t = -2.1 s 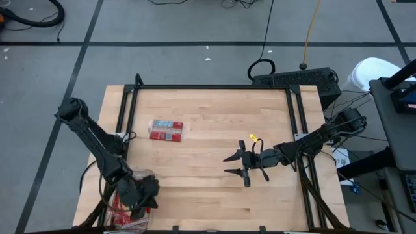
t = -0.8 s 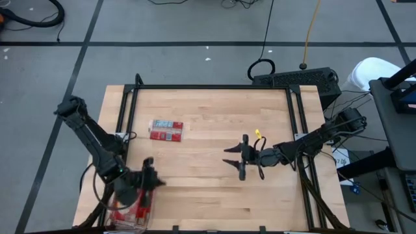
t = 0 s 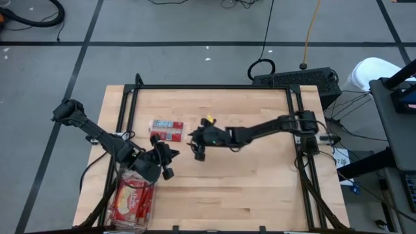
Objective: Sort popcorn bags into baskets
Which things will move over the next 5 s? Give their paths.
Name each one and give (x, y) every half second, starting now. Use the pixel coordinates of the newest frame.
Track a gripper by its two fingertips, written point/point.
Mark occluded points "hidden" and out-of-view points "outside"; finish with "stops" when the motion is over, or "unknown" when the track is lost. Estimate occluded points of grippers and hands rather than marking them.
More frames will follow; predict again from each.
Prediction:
red popcorn bag: (166, 131) (166, 131) (166, 131) (179, 139) (191, 148) (202, 155) (209, 158) (209, 158) stops
robot's left gripper: (179, 151)/(180, 152) (180, 144)/(181, 145) (180, 143)/(181, 144) (180, 143)/(181, 144) (179, 148)/(179, 149) (182, 153)/(182, 154) (201, 157)/(201, 158) (201, 157)/(202, 158) (201, 157)/(202, 158) (202, 158)/(203, 159) (205, 159)/(205, 160)
robot's right gripper: (187, 143)/(188, 136) (183, 132)/(186, 122) (173, 136)/(177, 127) (177, 138)/(180, 131) (194, 153)/(196, 146) (218, 165)/(220, 157) (235, 172)/(235, 163) (234, 171)/(234, 162) (234, 173)/(233, 162) (232, 172)/(230, 162) (229, 166)/(226, 158)

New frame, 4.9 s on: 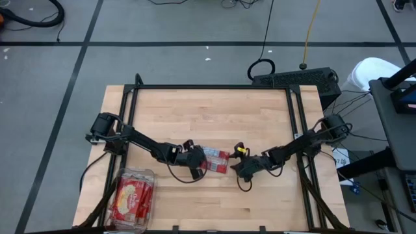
robot's left gripper: (204, 159)/(204, 160) (205, 157)/(206, 159) (208, 157)/(208, 158) (207, 155)/(207, 156) (205, 153)/(206, 154) (206, 153)/(206, 155) (206, 153)/(206, 154) (206, 159)/(206, 164) (207, 158)/(208, 170) (208, 160)/(208, 168) (201, 158)/(201, 160)
robot's right gripper: (229, 166)/(227, 157) (228, 165)/(225, 160) (226, 166)/(225, 166) (225, 165)/(225, 165) (229, 160)/(228, 156) (228, 164)/(225, 156) (222, 161)/(222, 161) (223, 162)/(223, 162) (221, 166)/(221, 166) (220, 164)/(220, 164) (224, 159)/(224, 154)

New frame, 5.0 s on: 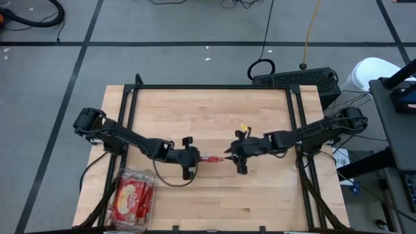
red popcorn bag: (208, 159) (206, 154) (206, 154) (209, 154) (211, 147) (214, 141) (216, 141) (216, 141) (206, 143) (183, 148) (162, 180)
robot's left gripper: (201, 158)/(201, 160) (202, 154)/(202, 155) (203, 153)/(203, 155) (202, 149)/(203, 156) (192, 141)/(196, 151) (192, 140)/(197, 150) (207, 137)/(209, 149) (210, 140)/(210, 148) (208, 143)/(208, 144) (177, 146)/(177, 147) (157, 174)/(157, 174)
robot's right gripper: (224, 159)/(224, 154) (213, 158)/(216, 145) (209, 156)/(210, 148) (215, 154)/(215, 153) (221, 146)/(221, 145) (224, 141)/(224, 140) (226, 144)/(226, 143) (227, 142)/(227, 141) (225, 143)/(225, 139) (218, 158)/(218, 149) (223, 176)/(222, 171)

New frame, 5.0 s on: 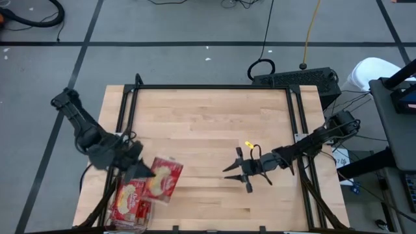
red popcorn bag: (162, 180) (142, 193) (128, 200) (125, 196) (122, 199) (120, 202) stops
robot's left gripper: (157, 174)/(157, 174) (138, 190)/(138, 190) (127, 198)/(127, 198) (124, 188)/(124, 189) (121, 192)/(121, 193) (116, 192)/(117, 196) (114, 189)/(115, 192) (144, 168)/(144, 172) (171, 163)/(171, 163) (190, 156)/(190, 156) (189, 148)/(189, 148)
robot's right gripper: (223, 176)/(222, 171) (225, 179)/(223, 174) (225, 179)/(223, 174) (225, 179)/(223, 174) (225, 179)/(223, 173) (225, 179)/(223, 174) (224, 179)/(223, 173) (229, 172)/(228, 171) (241, 160)/(241, 160) (248, 156)/(248, 156) (253, 149)/(253, 149)

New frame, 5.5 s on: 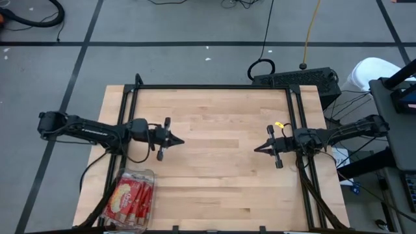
robot's left gripper: (185, 143)/(185, 143) (174, 138)/(174, 138) (172, 139)/(172, 139) (169, 137)/(169, 138) (167, 137)/(167, 137) (163, 138)/(163, 138) stops
robot's right gripper: (255, 150)/(255, 150) (255, 151)/(255, 151) (255, 150)/(255, 150) (259, 147)/(259, 147) stops

